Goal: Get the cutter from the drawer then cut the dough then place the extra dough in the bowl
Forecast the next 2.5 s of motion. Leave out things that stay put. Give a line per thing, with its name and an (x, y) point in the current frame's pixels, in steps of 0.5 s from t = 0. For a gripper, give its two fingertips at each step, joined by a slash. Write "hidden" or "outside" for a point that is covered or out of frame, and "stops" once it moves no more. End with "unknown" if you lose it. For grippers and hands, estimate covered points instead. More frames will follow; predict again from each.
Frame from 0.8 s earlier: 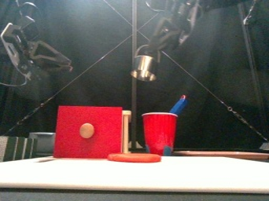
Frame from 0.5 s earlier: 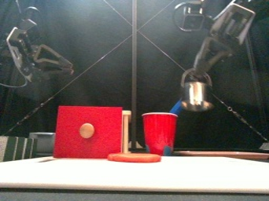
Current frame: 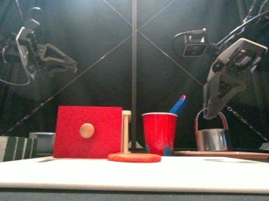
round metal cutter with handle: (212, 132) (210, 140) stops
left gripper: (76, 63)/(76, 70) (77, 65)/(77, 72) (93, 89)/(90, 92) (99, 96)/(96, 99) (105, 104)/(101, 107) (110, 110)/(106, 112)
right gripper: (206, 116)/(210, 117) (185, 111)/(185, 112) (130, 96)/(133, 98) (112, 110)/(116, 111) (93, 124)/(99, 124) (79, 135)/(86, 134)

